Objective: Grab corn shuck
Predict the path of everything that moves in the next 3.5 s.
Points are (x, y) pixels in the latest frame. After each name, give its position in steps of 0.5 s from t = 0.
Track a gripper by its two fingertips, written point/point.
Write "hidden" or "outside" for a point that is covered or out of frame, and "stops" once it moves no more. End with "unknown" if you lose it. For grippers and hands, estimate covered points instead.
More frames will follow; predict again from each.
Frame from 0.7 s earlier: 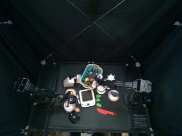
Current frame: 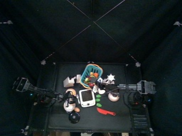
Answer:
robot's left gripper: (78, 98)/(77, 103) (78, 98)/(77, 103) (78, 97)/(77, 102) (78, 96)/(77, 101) (78, 95)/(78, 100) (78, 92)/(79, 97) stops
robot's right gripper: (89, 87)/(92, 82) (92, 95)/(95, 89) (98, 106)/(99, 100) (100, 109)/(101, 103) (99, 109)/(100, 103) (98, 107)/(99, 101) stops

